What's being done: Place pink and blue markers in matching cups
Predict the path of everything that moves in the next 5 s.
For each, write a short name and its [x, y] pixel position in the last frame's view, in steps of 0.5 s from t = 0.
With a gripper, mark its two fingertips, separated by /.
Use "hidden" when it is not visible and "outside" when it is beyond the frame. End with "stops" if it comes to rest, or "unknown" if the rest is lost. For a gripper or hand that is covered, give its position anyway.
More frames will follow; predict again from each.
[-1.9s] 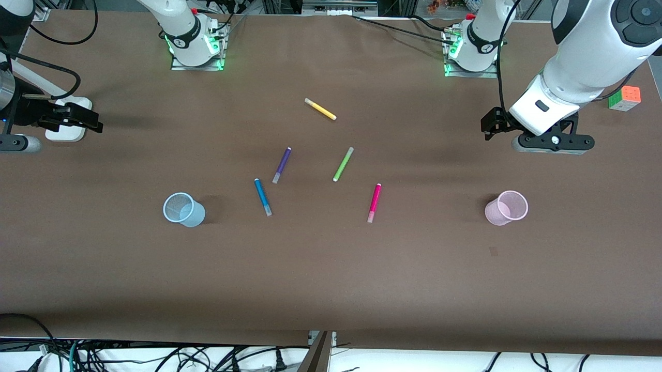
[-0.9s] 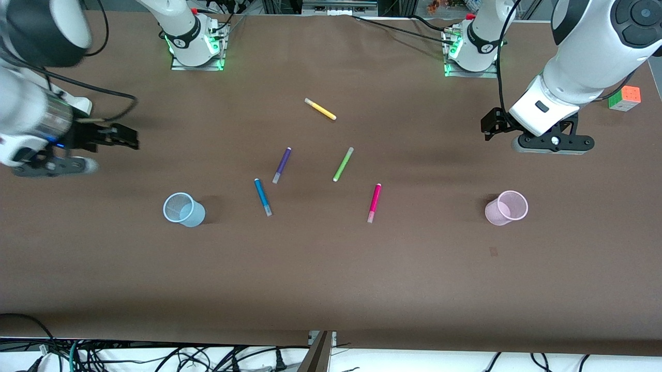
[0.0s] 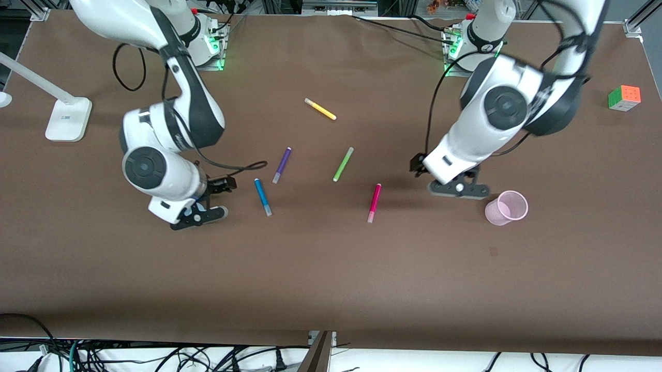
blue marker: [263, 197] [263, 197] [263, 197] hidden hidden hidden hidden hidden [189, 213] [184, 210] [182, 208]
pink marker: [374, 203] [374, 203] [374, 203] hidden hidden hidden hidden [456, 182] [495, 189] [510, 185] [511, 181]
robot's left gripper: [417, 173]/[451, 177] [373, 190]/[402, 192] [364, 196]/[391, 198] [362, 201]/[388, 204] [370, 205]/[382, 206] [376, 209]/[381, 209] [404, 198]/[410, 198] [454, 190]/[460, 189] [497, 200]/[500, 198] [509, 190]/[511, 187] [507, 185]/[509, 182]
robot's right gripper: [196, 198]/[227, 190] [223, 212]/[251, 203] [242, 216]/[269, 208] [248, 218]/[274, 210] [261, 215]/[269, 213] [261, 220]/[266, 219] [236, 230]/[241, 228] [226, 221]/[230, 217] [204, 220]/[207, 215] [193, 215]/[194, 210] [190, 208]/[190, 203]

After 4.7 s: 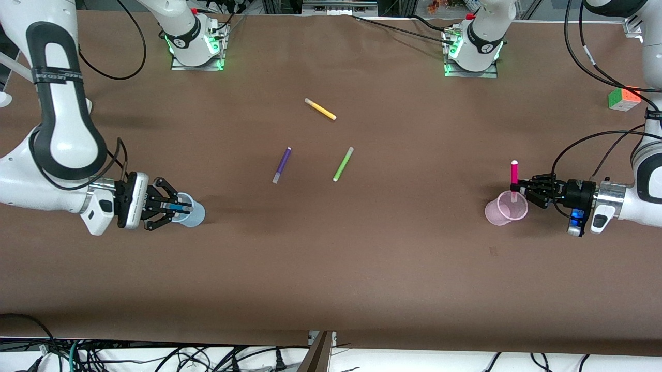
pink marker: [514, 181] [508, 182] [507, 186] [506, 195] stops
robot's left gripper: [511, 186]/[512, 183] [505, 186]/[507, 183] [504, 190]/[505, 187] [506, 195]/[507, 192] [510, 201]/[515, 189] [532, 207]/[539, 193] [543, 190]/[563, 178] [524, 159]/[562, 153] [510, 165]/[548, 160] [514, 154]/[551, 152] [520, 138]/[560, 136]
robot's right gripper: [188, 212]/[190, 207] [191, 208]/[191, 202] [183, 215]/[187, 197] [156, 223]/[171, 195] [135, 204]/[163, 190] [105, 173]/[142, 169] [83, 153]/[123, 152] [47, 118]/[89, 119] [56, 119]/[97, 119] stops

